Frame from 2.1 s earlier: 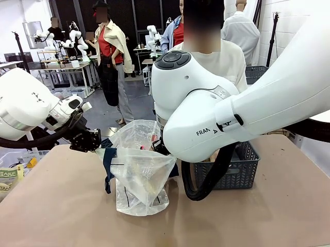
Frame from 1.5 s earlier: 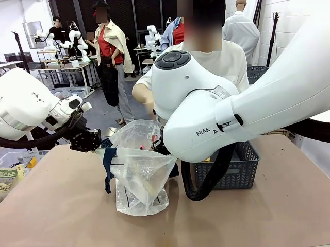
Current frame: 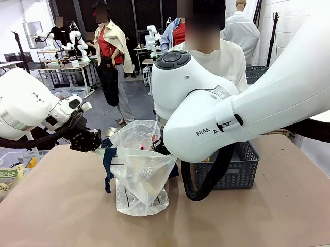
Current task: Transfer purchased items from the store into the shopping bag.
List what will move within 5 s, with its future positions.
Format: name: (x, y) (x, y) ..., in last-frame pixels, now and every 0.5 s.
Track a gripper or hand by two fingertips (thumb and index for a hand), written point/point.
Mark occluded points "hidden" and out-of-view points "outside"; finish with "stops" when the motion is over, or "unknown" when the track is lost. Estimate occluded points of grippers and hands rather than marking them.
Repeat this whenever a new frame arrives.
translucent shopping bag with blue handles: (140, 169) (140, 169) (140, 169) (140, 169) (140, 169) (140, 169) (140, 169) (140, 169) (140, 169) (140, 169) (140, 176)
gray plastic basket: (225, 163) (225, 163) (225, 163) (225, 163) (225, 163) (225, 162) (224, 162) (223, 161) (211, 141) (218, 136) (240, 120)
small yellow grocery item: (207, 159) (207, 159) (207, 159) (200, 158) (167, 154) (141, 153) (142, 163) (144, 172) (147, 178) (148, 182) (148, 185)
hand on the left: (213, 151)/(205, 155) (213, 154)/(204, 157) (213, 156)/(204, 159) (207, 157)/(196, 160) (175, 149)/(159, 154) (153, 144)/(135, 149) (175, 143)/(163, 150) (196, 143)/(191, 151) (185, 126)/(182, 135) (192, 130)/(195, 139) (225, 119)/(232, 127)
robot's left gripper: (103, 155)/(103, 155) (103, 155)/(103, 155) (103, 155)/(103, 155) (103, 155)/(103, 155) (103, 155)/(103, 155) (103, 155)/(103, 155) (103, 155)/(103, 155) (103, 155)/(103, 155) (103, 155)/(103, 155) (103, 155)/(103, 155) (118, 157)/(117, 157)
robot's right gripper: (175, 157)/(174, 158) (175, 157)/(174, 158) (175, 157)/(174, 158) (175, 157)/(174, 158) (175, 157)/(174, 158) (175, 157)/(174, 158) (175, 157)/(174, 158) (175, 157)/(174, 158) (175, 157)/(174, 158) (175, 157)/(174, 158) (163, 160)/(163, 160)

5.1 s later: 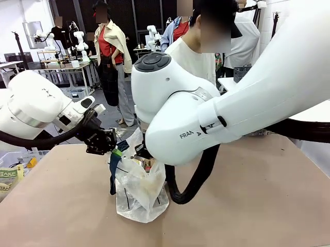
translucent shopping bag with blue handles: (140, 178) (140, 181) (139, 182) (137, 183) (136, 184) (134, 183) (133, 182) (132, 181) (131, 181) stops
gray plastic basket: (244, 117) hidden hidden hidden (291, 96) (294, 97) stops
small yellow grocery item: (148, 186) (144, 188) (141, 189) (138, 191) (134, 192) (128, 193) (127, 194) (126, 194) (124, 195) stops
hand on the left: (232, 117)/(239, 125) outside outside outside (279, 88)/(286, 96) (286, 97)/(292, 104) (277, 106)/(285, 112) (272, 111)/(280, 117) stops
robot's left gripper: (121, 157)/(120, 157) (124, 151)/(123, 151) (124, 149)/(124, 149) (126, 149)/(126, 150) (127, 150)/(127, 150) (127, 152)/(127, 152) (126, 152)/(125, 152) (128, 145)/(125, 154) (129, 142)/(125, 155) (133, 141)/(127, 152) (137, 142)/(129, 150)
robot's right gripper: (158, 161)/(158, 161) (142, 164)/(142, 165) (137, 168)/(136, 168) (136, 174)/(136, 175) (132, 180)/(132, 180) (126, 180)/(126, 180) (124, 180)/(124, 180) (121, 178)/(121, 179) (118, 178)/(118, 179) (115, 178)/(115, 178) (114, 178)/(114, 178)

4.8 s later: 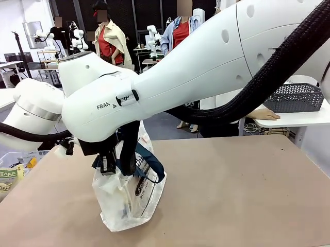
translucent shopping bag with blue handles: (129, 180) (129, 180) (129, 180) (129, 180) (129, 180) (130, 180) (131, 179) (131, 179) (131, 175) (131, 172) (121, 167)
robot's left gripper: (134, 141)/(126, 150) (136, 145)/(132, 149) (134, 148)/(133, 148) (133, 148)/(133, 148) (131, 147)/(131, 148) (131, 147)/(131, 148) (131, 147)/(131, 147) (132, 146)/(132, 146) (130, 141)/(129, 141) (130, 140)/(130, 140) (127, 135)/(127, 135)
robot's right gripper: (114, 178)/(114, 178) (114, 178)/(114, 178) (114, 178)/(114, 178) (114, 179)/(114, 180) (117, 176)/(117, 177) (119, 168)/(116, 179) (124, 154)/(116, 174) (142, 127)/(125, 141) (218, 102)/(193, 109) (302, 106)/(271, 106) (321, 125)/(288, 119)

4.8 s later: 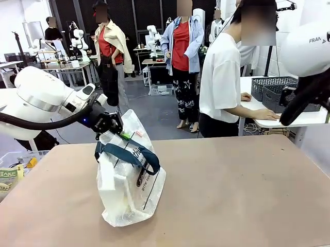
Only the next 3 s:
translucent shopping bag with blue handles: (130, 172) (106, 159) (82, 147) (66, 141) (63, 145) stops
robot's left gripper: (129, 139)/(129, 139) (113, 116)/(113, 116) (75, 101)/(75, 101) (53, 111)/(53, 111) (53, 109)/(48, 113) (54, 90)/(41, 100) (64, 70)/(46, 85)

